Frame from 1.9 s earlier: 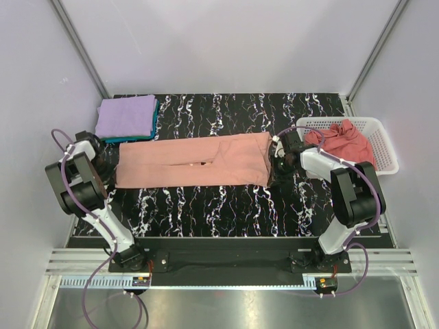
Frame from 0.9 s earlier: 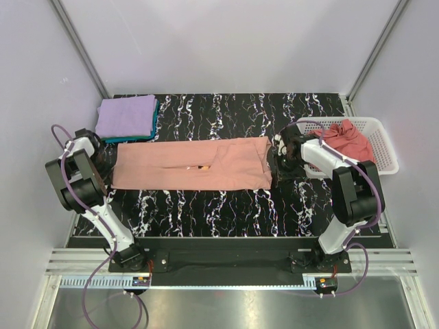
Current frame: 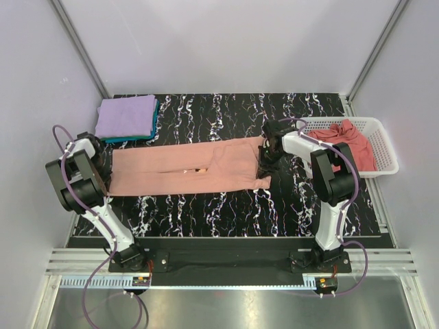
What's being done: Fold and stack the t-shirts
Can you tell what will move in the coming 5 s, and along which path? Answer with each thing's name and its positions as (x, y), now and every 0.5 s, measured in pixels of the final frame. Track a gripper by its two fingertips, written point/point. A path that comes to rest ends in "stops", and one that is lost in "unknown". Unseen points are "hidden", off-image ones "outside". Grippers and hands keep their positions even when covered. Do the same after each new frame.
salmon pink t-shirt: (191, 168) (205, 165) (209, 156) (209, 154) (209, 154) (209, 154) (209, 154) (209, 154) (209, 154) (212, 151) (213, 151)
robot's left gripper: (105, 193)/(106, 192) (97, 193)/(103, 187) (115, 179)/(124, 171) (115, 169)/(125, 163) (113, 167)/(123, 161) (110, 156)/(119, 151) (118, 158)/(126, 153) (125, 155)/(132, 151) (131, 176)/(137, 172) (125, 182)/(133, 177) (135, 157)/(144, 153)
robot's right gripper: (258, 177)/(260, 178) (272, 166)/(275, 166) (272, 134)/(277, 134) (274, 129)/(275, 129) (273, 142)/(275, 142) (274, 133)/(276, 133) (279, 137)/(281, 137) (269, 133)/(271, 134) (266, 134)/(269, 135) (265, 124)/(273, 124) (263, 119)/(275, 127)

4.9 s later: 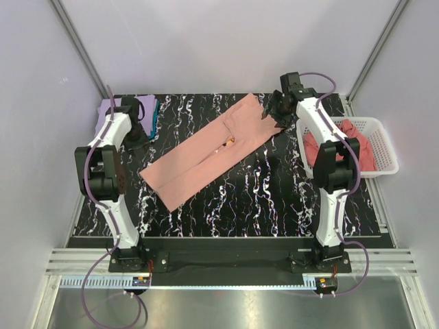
salmon pink t-shirt: (213, 151) (213, 151) (213, 151) (213, 151) (213, 151) (213, 151) (213, 151) (213, 156) (213, 160) (216, 163) (218, 164)
robot's left gripper: (136, 155)/(145, 152) (135, 170)/(144, 166) (138, 172)/(148, 169) (139, 174)/(144, 173) (135, 181)/(140, 180) (147, 162)/(150, 161) (149, 173)/(151, 172) (152, 185)/(155, 184) (159, 196)/(163, 195) (167, 203)/(170, 201) (163, 205)/(168, 203)
robot's right gripper: (263, 119)/(275, 126) (258, 126)/(267, 134) (256, 134)/(265, 142) (258, 127)/(267, 132) (260, 129)/(269, 133) (260, 128)/(270, 132) (262, 129)/(273, 132) (264, 126)/(276, 130) (257, 129)/(265, 134) (256, 121)/(262, 125) (258, 119)/(265, 122)

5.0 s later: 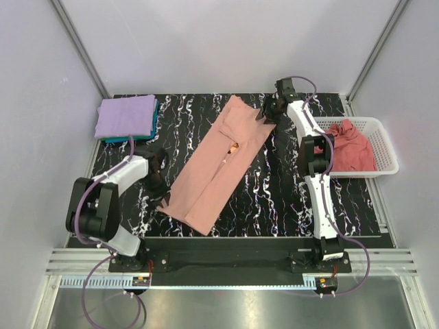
salmon pink t-shirt: (218, 164) (220, 162) (220, 162) (222, 162) (226, 162) stops
robot's left gripper: (163, 206)/(167, 204) (168, 178)/(174, 176) (165, 192)/(171, 190) (170, 202)/(176, 200) (179, 207)/(185, 205) (166, 184)/(178, 181) (165, 200)/(177, 196) (168, 207)/(178, 204) (169, 208)/(177, 205) (170, 207)/(177, 205) (174, 204)/(174, 204)
robot's right gripper: (257, 120)/(265, 123) (257, 112)/(264, 116) (248, 120)/(248, 120) (249, 128)/(249, 128) (258, 121)/(258, 121) (258, 119)/(265, 124) (223, 173)/(235, 179) (217, 221)/(228, 226) (215, 227)/(225, 232) (219, 230)/(229, 235) (224, 231)/(226, 232)

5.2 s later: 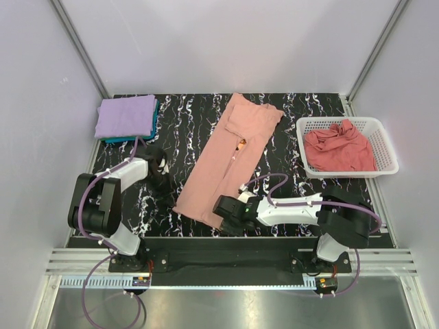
salmon pink t-shirt: (228, 162) (229, 160) (233, 151) (236, 143) (237, 140) (238, 138) stops
robot's left gripper: (175, 204)/(175, 204) (178, 194)/(178, 194) (184, 173)/(184, 173) (199, 146)/(199, 146) (205, 133)/(205, 133) (211, 128)/(211, 128) (215, 125)/(215, 125) (214, 121)/(214, 121) (210, 117)/(214, 109) (209, 128)/(214, 124) (227, 131)/(229, 127)
robot's right gripper: (223, 231)/(223, 231) (226, 226)/(226, 226) (240, 199)/(240, 199) (252, 170)/(252, 170) (257, 160)/(257, 160) (261, 152)/(261, 152) (264, 147)/(264, 147) (265, 143)/(265, 143) (261, 136)/(267, 138) (255, 137)/(257, 138) (260, 130)/(261, 131)

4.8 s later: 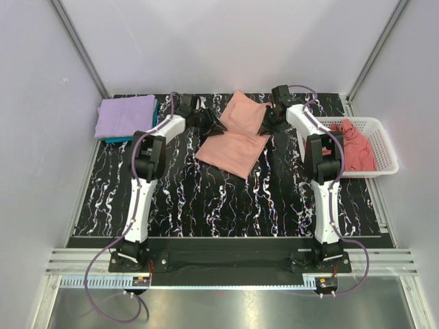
salmon pink t-shirt: (239, 135) (239, 135) (239, 135) (239, 135) (239, 135) (239, 135) (239, 137) (241, 147) (242, 166) (243, 173) (243, 173)
robot's left gripper: (223, 132)/(226, 129) (227, 124)/(230, 120) (222, 128)/(227, 122) (184, 129)/(195, 123) (188, 153)/(198, 148) (193, 156)/(203, 151) (197, 157)/(202, 154) (201, 172)/(201, 172) (196, 193)/(198, 192) (194, 204)/(204, 200) (203, 210)/(212, 205)
robot's right gripper: (259, 134)/(260, 134) (259, 133)/(261, 134) (262, 141)/(264, 142) (261, 137)/(269, 142) (244, 165)/(255, 172) (244, 174)/(256, 179) (248, 176)/(248, 176) (257, 189)/(257, 189) (265, 204)/(265, 204) (263, 212)/(277, 219) (263, 221)/(274, 228)

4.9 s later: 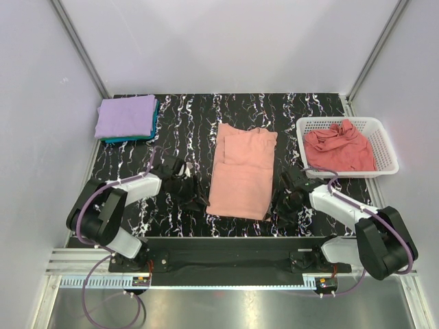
salmon pink t-shirt: (243, 173) (243, 173) (243, 173) (243, 173) (243, 172) (243, 167) (244, 157) (244, 150) (245, 143) stops
robot's left gripper: (200, 209)/(210, 204) (206, 211)/(211, 208) (209, 212)/(209, 212) (209, 212)/(209, 212) (208, 212)/(208, 212) (210, 193)/(210, 193) (210, 166)/(210, 166) (217, 132)/(217, 132) (221, 112)/(221, 112) (227, 111)/(227, 111) (221, 106)/(226, 99)
robot's right gripper: (264, 220)/(276, 226) (263, 221)/(269, 225) (266, 222)/(268, 223) (264, 220)/(275, 226) (268, 220)/(268, 220) (270, 206)/(270, 206) (269, 179)/(269, 179) (276, 145)/(276, 145) (275, 125)/(275, 125) (274, 129)/(274, 129) (277, 117)/(283, 121)

